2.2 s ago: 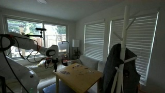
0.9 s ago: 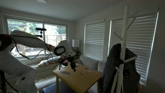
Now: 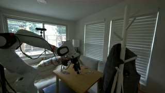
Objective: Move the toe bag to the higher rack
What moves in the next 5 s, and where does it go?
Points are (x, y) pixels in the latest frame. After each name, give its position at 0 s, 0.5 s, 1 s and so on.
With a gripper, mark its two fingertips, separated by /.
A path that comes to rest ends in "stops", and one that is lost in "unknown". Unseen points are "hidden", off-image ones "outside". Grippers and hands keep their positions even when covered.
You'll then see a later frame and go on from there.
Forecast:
gripper: (79, 74)/(80, 70) (93, 79)/(93, 75) (99, 82)/(98, 77) (104, 83)/(103, 79) (111, 83)/(109, 78) (116, 81)/(113, 77) (118, 80)/(116, 78) (117, 80)/(117, 79) (119, 77)/(118, 76) (119, 73)/(119, 73) (117, 69)/(117, 69)

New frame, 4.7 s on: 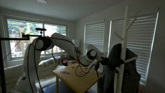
cream canvas tote bag: (118, 86) (116, 85) (111, 90) (106, 91) (104, 90) (105, 86) (105, 81) (105, 77) (105, 74) (107, 75) (108, 76)
gripper: (118, 72)/(118, 72) (117, 66)/(117, 66) (114, 57)/(114, 57) (110, 54)/(110, 54) (109, 52)/(109, 52) (108, 44)/(108, 44) (107, 36)/(107, 36) (107, 30)/(107, 30) (109, 29)/(109, 29) (112, 29)/(112, 29) (113, 32)/(113, 32)

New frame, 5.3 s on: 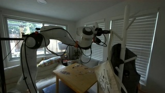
cream canvas tote bag: (108, 77) (108, 75) (109, 75) (109, 74) (109, 75) (109, 78) (108, 76) (108, 79) (109, 82) stops
gripper: (113, 32)/(112, 32) (112, 30)/(112, 30) (114, 29)/(114, 29) (116, 27)/(115, 27) (121, 28)/(120, 28) (121, 29)/(117, 28) (120, 26)/(116, 25) (121, 29)/(118, 27) (120, 36)/(118, 33) (117, 34)/(116, 32) (113, 31)/(111, 30)

